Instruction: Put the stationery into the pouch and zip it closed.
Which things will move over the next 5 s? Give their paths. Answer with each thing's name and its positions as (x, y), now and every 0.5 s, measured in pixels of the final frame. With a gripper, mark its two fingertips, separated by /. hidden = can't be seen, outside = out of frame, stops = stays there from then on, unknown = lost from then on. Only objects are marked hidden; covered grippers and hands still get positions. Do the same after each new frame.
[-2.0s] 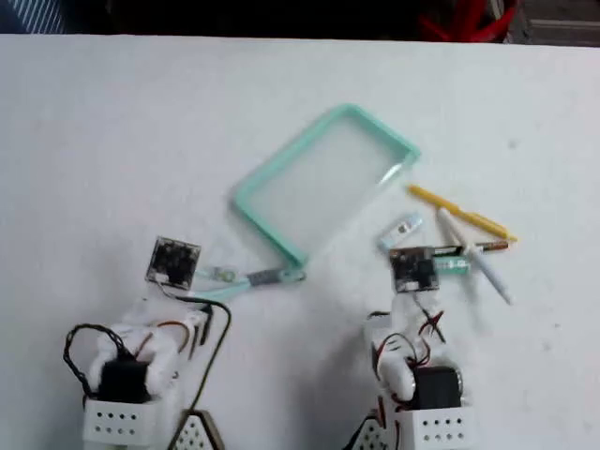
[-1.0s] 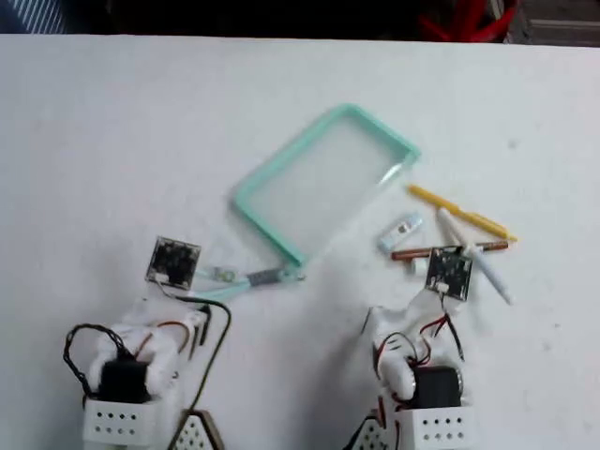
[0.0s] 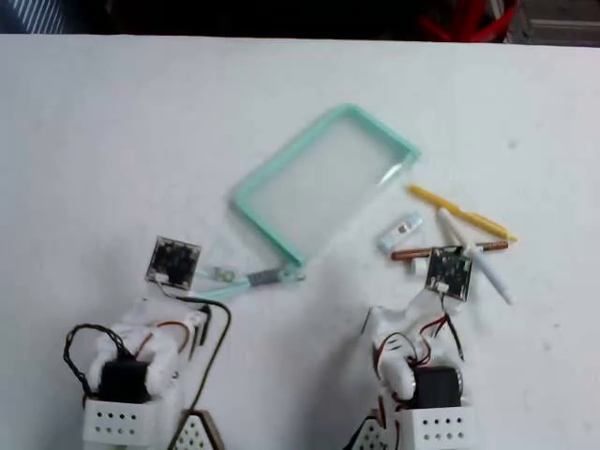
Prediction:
left gripper: (178, 306)/(189, 309) (178, 306)/(189, 309) (178, 306)/(189, 309) (178, 306)/(189, 309) (178, 306)/(189, 309) (178, 306)/(189, 309) (178, 306)/(189, 309) (178, 306)/(189, 309) (178, 306)/(189, 309) (173, 299)/(187, 305) (159, 284)/(181, 295)
right gripper: (387, 314)/(397, 318) (387, 314)/(397, 318) (387, 314)/(397, 318) (387, 314)/(397, 318) (380, 314)/(389, 317) (343, 315)/(352, 316) (307, 316)/(315, 314) (285, 317)/(292, 313) (285, 317)/(292, 313) (295, 306)/(303, 302) (320, 278)/(328, 275)

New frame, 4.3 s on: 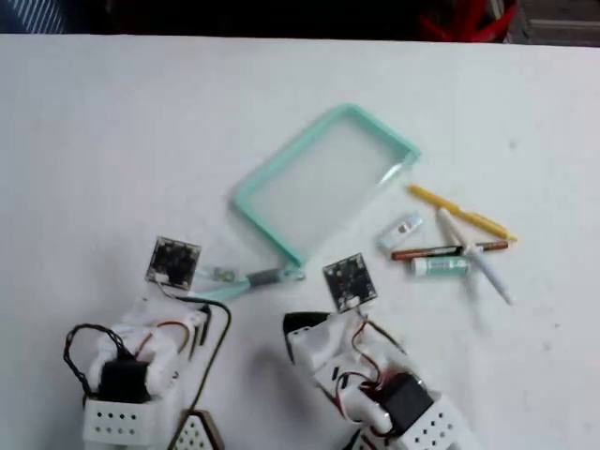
translucent teal zipper pouch: (324, 184) (324, 184) (324, 184) (324, 184) (324, 184) (324, 184) (324, 184) (324, 184) (324, 184) (310, 215) (296, 245)
left gripper: (178, 306)/(189, 309) (164, 290)/(184, 299) (151, 274)/(178, 289) (137, 259)/(172, 278) (111, 261)/(147, 269) (84, 263)/(123, 260) (58, 265)/(97, 250) (61, 266)/(99, 253) (61, 265)/(98, 250) (104, 244)/(158, 245) (147, 222)/(218, 239)
right gripper: (285, 317)/(292, 313) (310, 289)/(318, 286) (335, 261)/(343, 259) (360, 233)/(368, 233) (333, 261)/(340, 256) (305, 288)/(312, 280) (277, 315)/(284, 304) (253, 293)/(255, 264) (257, 286)/(259, 266) (258, 207)/(266, 191) (258, 129)/(274, 116)

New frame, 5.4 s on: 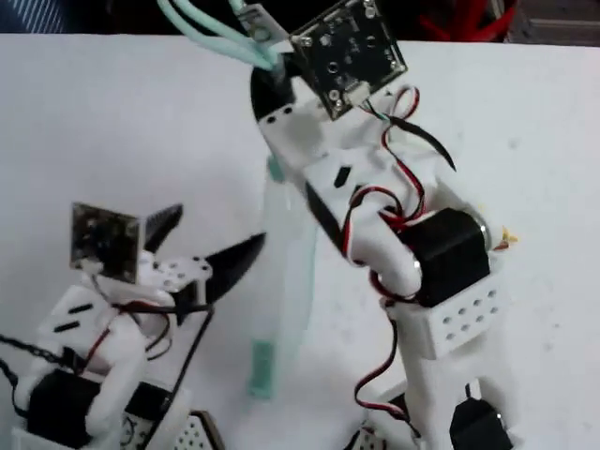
translucent teal zipper pouch: (285, 270) (286, 259) (286, 248) (281, 221) (279, 218) (277, 230) (270, 238) (264, 230) (269, 216) (269, 205) (271, 192)
left gripper: (181, 204)/(265, 234) (210, 188)/(289, 222) (240, 171)/(306, 206) (249, 152)/(283, 165) (247, 175)/(282, 188) (238, 210)/(289, 232) (237, 217)/(283, 236) (247, 217)/(267, 223) (251, 217)/(269, 225) (248, 203)/(270, 209) (250, 183)/(275, 187)
right gripper: (259, 66)/(280, 55) (249, 78)/(272, 65) (249, 86)/(273, 73) (272, 89)/(296, 79) (275, 110)/(299, 101) (268, 138)/(291, 129) (267, 145)/(290, 136) (291, 107)/(314, 101) (338, 86)/(360, 84) (367, 112)/(408, 96) (406, 162)/(467, 136)

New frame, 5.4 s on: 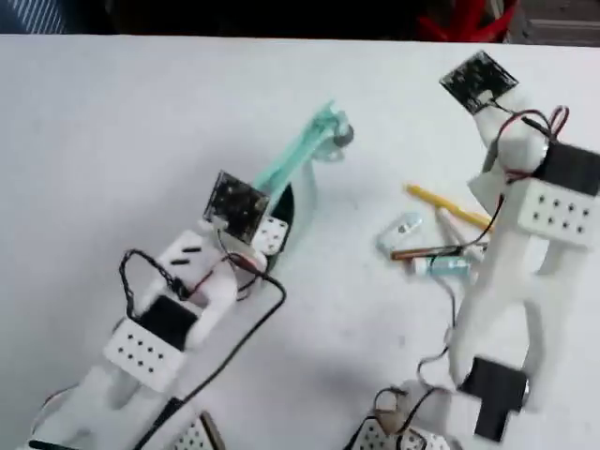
white pen: (474, 255) (474, 255) (477, 253) (480, 251) (500, 223) hidden hidden hidden hidden hidden hidden
left gripper: (271, 178)/(290, 183) (264, 189)/(286, 192) stops
right gripper: (472, 208)/(505, 217) (453, 246)/(482, 234) (457, 244)/(478, 234) (461, 243)/(473, 233) (481, 209)/(494, 201) (468, 200)/(483, 190) (451, 201)/(466, 192) (435, 202)/(450, 194) stops

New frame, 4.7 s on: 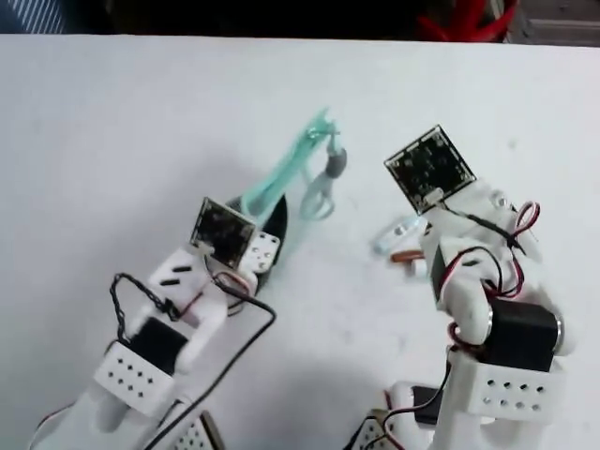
white pen: hidden hidden (397, 155) (349, 129) (301, 104) (272, 91) (279, 130) hidden hidden hidden hidden
left gripper: (262, 191)/(285, 194) (262, 191)/(285, 194) (261, 192)/(300, 200) (259, 192)/(300, 202) stops
right gripper: (435, 202)/(450, 194) (435, 202)/(450, 194) (382, 127)/(403, 118) (333, 102)/(355, 93) (284, 77)/(306, 68) (255, 62)/(276, 53) (263, 104)/(283, 96) (319, 127)/(365, 110) (400, 170)/(443, 150) (439, 208)/(461, 193) (449, 212)/(461, 201)

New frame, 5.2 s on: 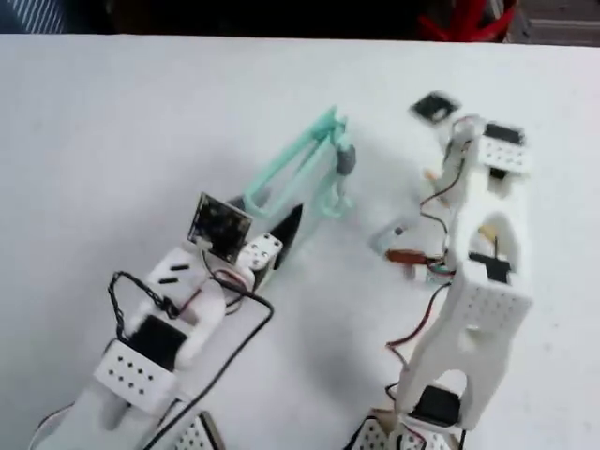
yellow pen: (466, 211) hidden (279, 75) (272, 134) (291, 202) hidden hidden hidden hidden hidden hidden
red-brown marker: (448, 260) (448, 260) hidden (448, 260) (448, 260) (448, 260) (448, 260) (448, 260) (447, 260) (435, 262) (481, 213)
green and white glue stick: (449, 271) (449, 271) hidden (449, 271) (449, 271) (449, 271) (449, 270) (448, 272) (446, 280) (441, 288) (443, 289)
light blue eraser: (396, 235) (396, 235) hidden hidden hidden (396, 235) (396, 235) (396, 235) (396, 235) (385, 228) (392, 198)
right gripper: (454, 207)/(463, 199) (412, 98)/(432, 88) (255, 52)/(284, 41) (251, 111)/(272, 103) (301, 152)/(344, 126) (416, 139)/(461, 128) (469, 235)/(493, 220) (465, 269)/(477, 248) (464, 271)/(472, 252) (456, 278)/(462, 267) (484, 227)/(494, 217)

